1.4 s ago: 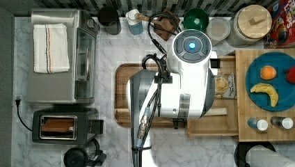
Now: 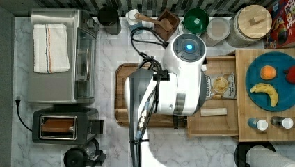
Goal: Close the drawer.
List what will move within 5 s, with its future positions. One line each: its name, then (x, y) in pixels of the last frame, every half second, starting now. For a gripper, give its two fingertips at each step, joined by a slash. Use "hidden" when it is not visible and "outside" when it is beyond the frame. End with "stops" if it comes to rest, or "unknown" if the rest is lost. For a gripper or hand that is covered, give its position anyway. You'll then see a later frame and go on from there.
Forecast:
wooden drawer with black handle: (214, 96) (214, 96) (214, 96) (214, 96) (214, 96) (214, 96) (215, 96) (218, 96) (224, 96) (236, 96) (252, 95)
bag of chips: (217, 87) (217, 87) (217, 87) (217, 87) (217, 87) (217, 87) (218, 87) (221, 87) (226, 87) (237, 87) hidden
pale rectangular bar: (214, 112) (214, 112) (214, 112) (214, 112) (214, 112) (214, 112) (215, 112) (218, 112) (223, 112) (234, 112) hidden
gripper: (177, 87)/(156, 76) (159, 90)/(140, 85) (149, 93)/(143, 92) (146, 88)/(142, 88) (146, 86)/(142, 87) (153, 92)/(149, 92) (165, 93)/(161, 94) (177, 94)/(173, 95) (182, 92)/(178, 93) (194, 89)/(190, 90) (212, 90)/(208, 91)

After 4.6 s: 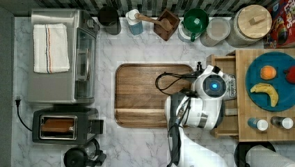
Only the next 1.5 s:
wooden drawer with black handle: (239, 96) (253, 95) (262, 95) (262, 95)
gripper: (198, 89)/(194, 90) (216, 90)/(212, 91) (223, 89)/(219, 89) (223, 88)/(211, 91)

